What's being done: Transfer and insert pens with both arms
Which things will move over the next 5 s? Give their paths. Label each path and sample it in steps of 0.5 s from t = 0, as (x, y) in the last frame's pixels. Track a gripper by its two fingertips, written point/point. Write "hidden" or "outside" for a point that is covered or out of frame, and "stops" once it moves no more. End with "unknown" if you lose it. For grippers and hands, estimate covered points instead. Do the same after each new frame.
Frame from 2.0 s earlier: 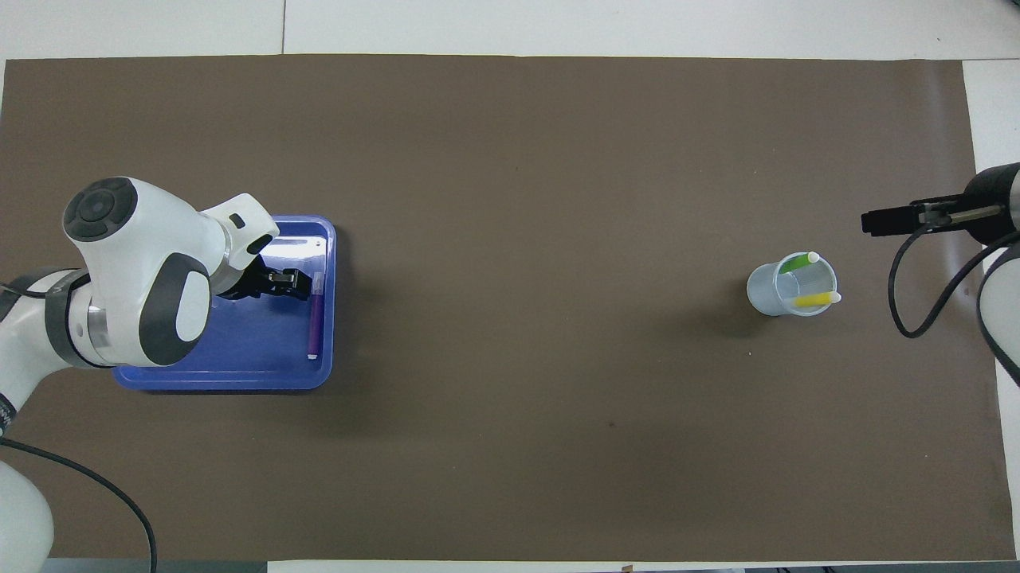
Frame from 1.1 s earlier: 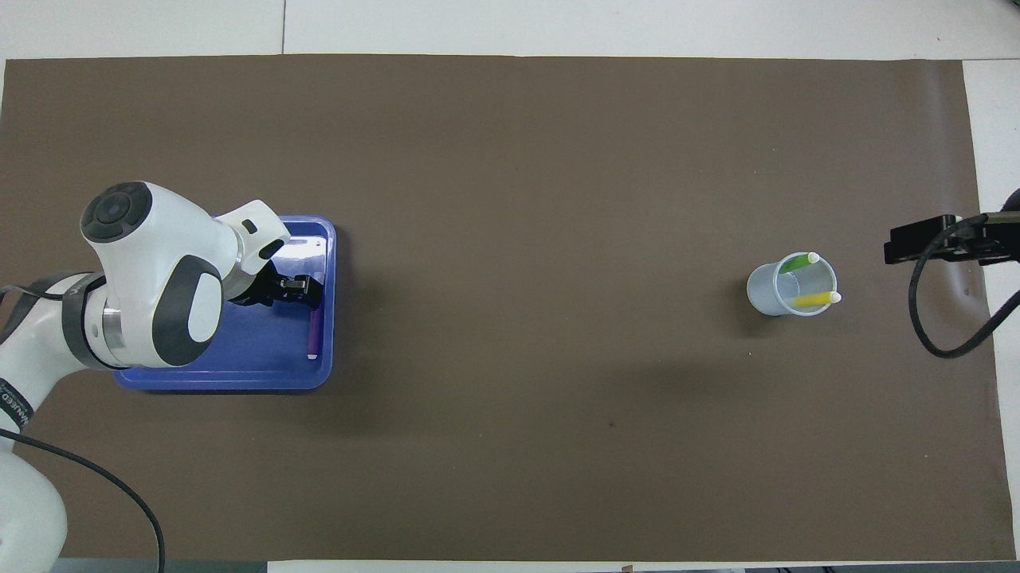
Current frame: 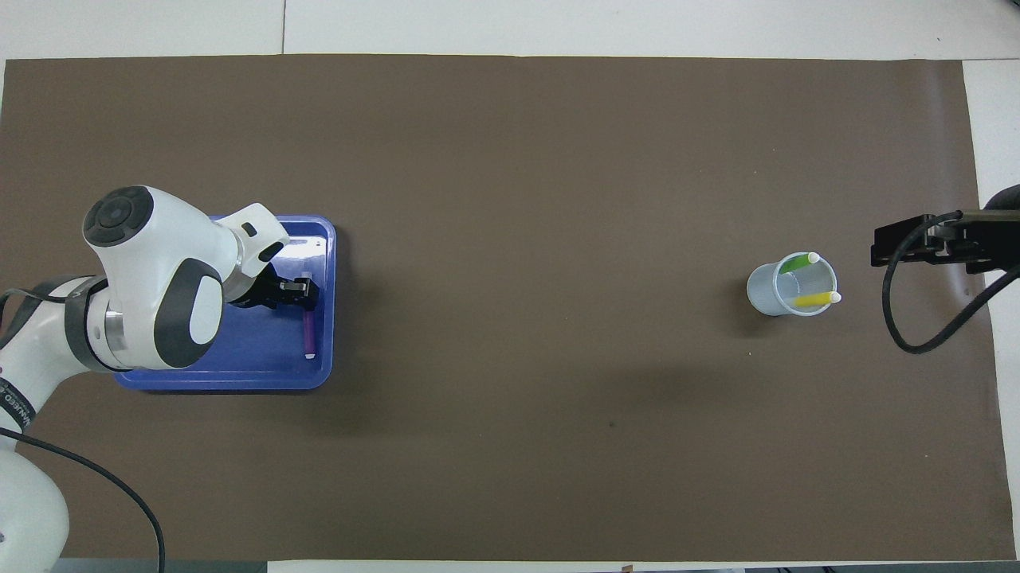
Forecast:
purple pen: (309, 317) (296, 320) (281, 317) (255, 301) (316, 277) (446, 284) (529, 327) (542, 335) (542, 332) (541, 328) (540, 322)
robot's left gripper: (307, 301)/(281, 301) (300, 301)/(289, 301) (289, 300)/(280, 300) (242, 281)/(232, 283) (306, 259)/(298, 270) (429, 265)/(427, 281) (524, 326)/(525, 342) (529, 327)/(531, 342) (528, 323)/(530, 338) (527, 320)/(529, 335) (526, 314)/(529, 329)
robot's right gripper: (986, 256)/(893, 250) (999, 256)/(903, 249) (993, 259)/(899, 252) (988, 259)/(894, 252) (912, 263)/(833, 253) (772, 246)/(708, 210) (642, 258)/(579, 215) (611, 305)/(542, 278) (619, 327)/(545, 317) (607, 323)/(533, 315) (604, 314)/(533, 306)

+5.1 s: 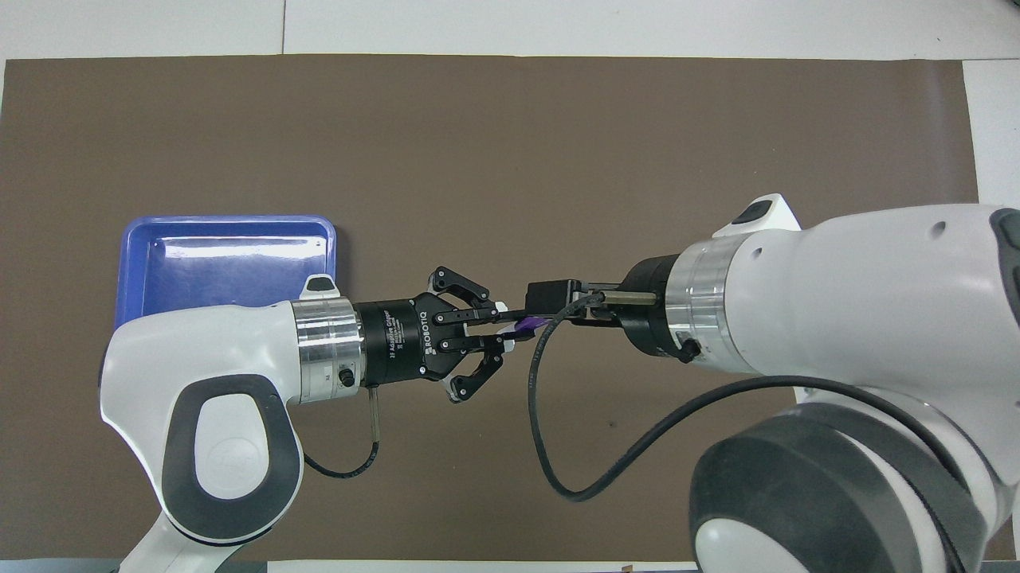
purple pen: (540, 322) (543, 320) (559, 312) (636, 290) (742, 277) (820, 274) (832, 273) (822, 273) (809, 275) (799, 277) (794, 280)
robot's left gripper: (526, 313)/(529, 328) (529, 313)/(533, 328) (525, 304)/(533, 331) (500, 273)/(523, 351) (417, 224)/(457, 289) (407, 219)/(449, 283) (408, 209)/(451, 275) (392, 199)/(438, 264) (359, 185)/(407, 248) (349, 206)/(367, 281) (290, 216)/(269, 289)
robot's right gripper: (604, 314)/(533, 306) (571, 304)/(555, 302) (578, 300)/(564, 298) (665, 271)/(651, 271) (788, 262)/(775, 268) (848, 263)/(836, 269) (855, 262)/(842, 267) (838, 261)/(826, 266) (818, 265)/(806, 269) (809, 267)/(798, 271) (803, 270)/(792, 274)

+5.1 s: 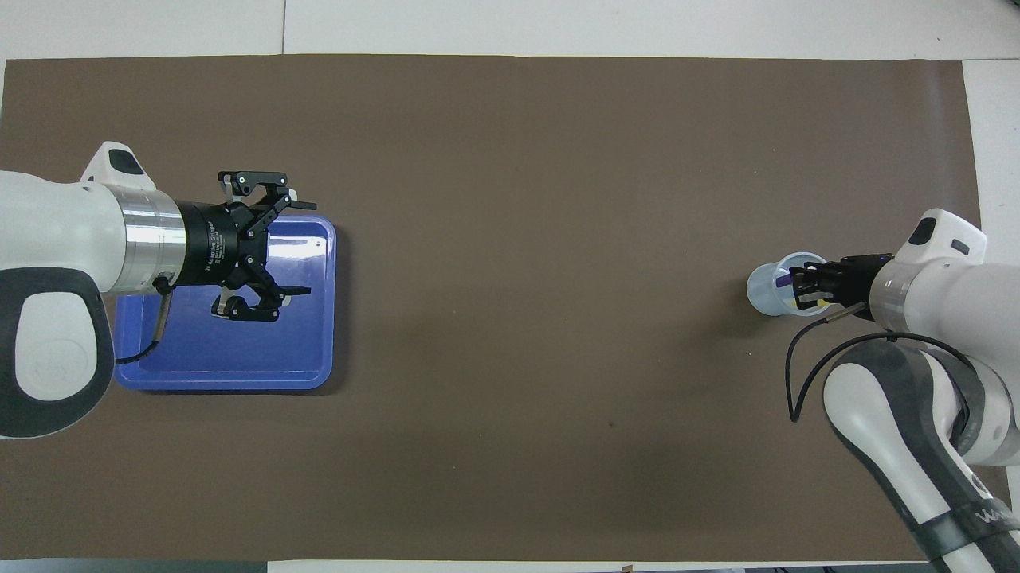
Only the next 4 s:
yellow pen: (806, 301) (789, 291) stops
robot's left gripper: (281, 221)/(253, 292) (212, 261)/(139, 296) (205, 299)/(122, 312) (199, 278)/(114, 291) (181, 274)/(93, 289) (190, 275)/(101, 288) stops
robot's right gripper: (803, 270)/(792, 274) (814, 266)/(782, 278) (846, 240)/(785, 262) (908, 230)/(843, 248) (1008, 228)/(923, 231) (1015, 242)/(927, 241) (983, 253)/(894, 248) (970, 252)/(881, 248) (967, 252)/(878, 249)

